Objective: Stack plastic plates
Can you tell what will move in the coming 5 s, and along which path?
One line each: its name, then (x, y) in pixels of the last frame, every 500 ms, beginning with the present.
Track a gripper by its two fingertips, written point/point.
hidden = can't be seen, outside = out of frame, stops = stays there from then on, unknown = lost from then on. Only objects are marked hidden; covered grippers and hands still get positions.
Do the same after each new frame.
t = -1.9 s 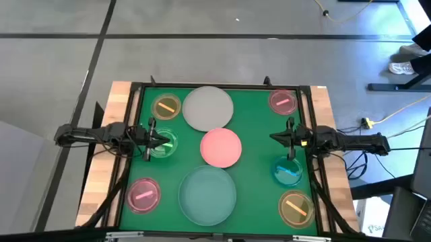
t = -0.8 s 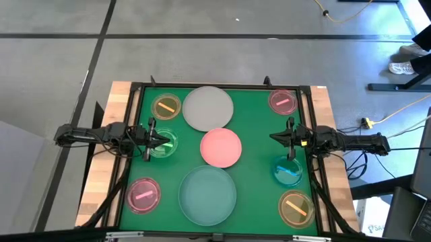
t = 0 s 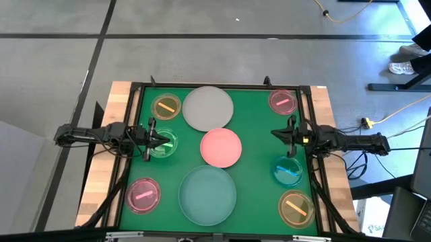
robot's left gripper: (170, 141)/(170, 141) (170, 140)/(170, 140) (164, 135)/(164, 136) (175, 139)/(175, 139) (186, 148)/(186, 148) (190, 150)/(190, 150) (190, 153)/(190, 153) (191, 147)/(191, 147) stops
robot's right gripper: (271, 133)/(271, 132) (271, 134)/(271, 134) (258, 139)/(258, 139) (241, 155)/(241, 155) (228, 162)/(228, 162) (223, 172)/(223, 166) (226, 178)/(226, 168) (227, 178)/(229, 169) (228, 180)/(230, 171) (227, 185)/(229, 177) (225, 176)/(225, 176)

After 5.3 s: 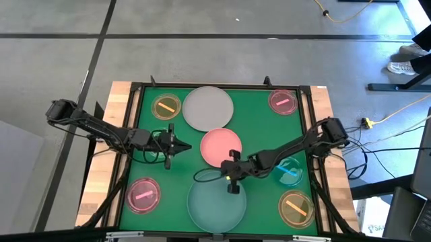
large teal plate: (217, 201) (214, 177) (211, 126) (210, 118) (209, 111) (207, 104) stops
robot's left gripper: (191, 147)/(191, 147) (191, 145)/(191, 146) (191, 136)/(191, 137) (190, 133)/(190, 133) stops
robot's right gripper: (221, 175)/(221, 175) (217, 150)/(217, 150) (224, 102)/(224, 102) (224, 80)/(224, 80) (225, 89)/(225, 88) (224, 90)/(226, 89) (227, 100)/(230, 96) (236, 133)/(238, 128) (235, 137)/(238, 133) (233, 141)/(235, 138) (232, 138)/(232, 138)

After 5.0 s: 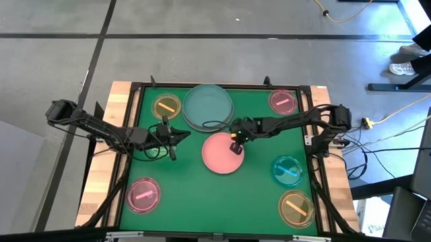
opaque pink plate: (223, 153) (213, 128) (209, 118) (207, 111) (206, 108) stops
small translucent pink plate: (283, 101) (283, 101) (283, 101) (283, 101) (283, 101) (283, 101) (283, 101) (283, 101) (283, 101) (283, 100) (266, 102)
robot's right gripper: (232, 138)/(232, 138) (225, 113)/(225, 113) (222, 89)/(222, 89) (220, 96)/(220, 96) (225, 97)/(229, 93) (260, 106)/(263, 101) (270, 108)/(273, 104) (269, 110)/(273, 107) (269, 109)/(272, 106) (273, 108)/(276, 106) (272, 108)/(272, 108)

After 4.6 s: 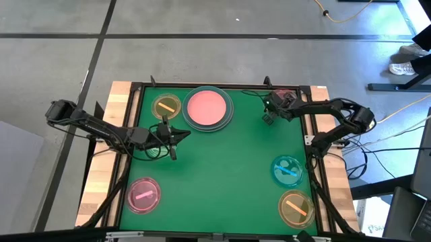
small translucent pink plate: (283, 100) (262, 102) (241, 104) (218, 106) (209, 107) stops
small translucent blue plate: (287, 171) (287, 171) (287, 171) (287, 171) (287, 171) (287, 171) (287, 171) (287, 171) (287, 171) (285, 170) (278, 164)
robot's right gripper: (274, 108)/(275, 106) (268, 108)/(268, 108) (242, 114)/(242, 114) (219, 121)/(219, 121) (209, 119)/(209, 119) (209, 122)/(210, 119) (225, 139)/(225, 132) (260, 174)/(260, 167) (275, 185)/(277, 179) (274, 182)/(276, 176) (275, 179)/(275, 178)

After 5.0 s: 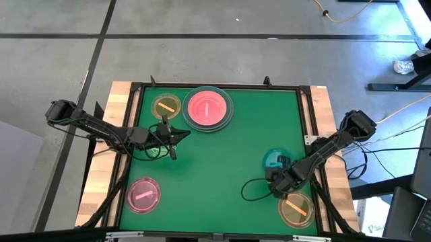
small translucent blue plate: (278, 164) (258, 153) (235, 139) (217, 121) (211, 106) (212, 108) stops
robot's right gripper: (275, 179)/(275, 178) (262, 168)/(262, 168) (240, 152)/(240, 152) (221, 135)/(221, 134) (213, 119)/(213, 119) (214, 120)/(214, 120) (213, 123)/(214, 117) (230, 141)/(230, 133) (267, 179)/(267, 172) (286, 202)/(287, 195) (291, 204)/(291, 204)

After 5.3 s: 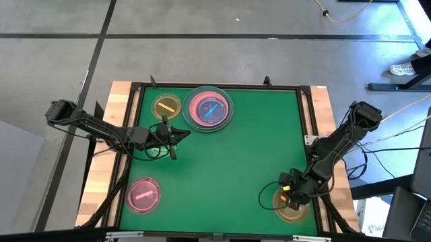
small translucent amber plate: (291, 204) (273, 182) (268, 173) (268, 172) (268, 172) (268, 172) (265, 169) (259, 165) (253, 161) (232, 137) (217, 119)
robot's right gripper: (284, 196)/(284, 195) (264, 169)/(264, 169) (258, 146)/(258, 146) (256, 174)/(256, 174) (262, 187)/(262, 187) (266, 194)/(266, 186) (266, 190)/(267, 183) (266, 184)/(266, 184) (257, 176)/(257, 176) (237, 153)/(237, 153) (218, 132)/(218, 132)

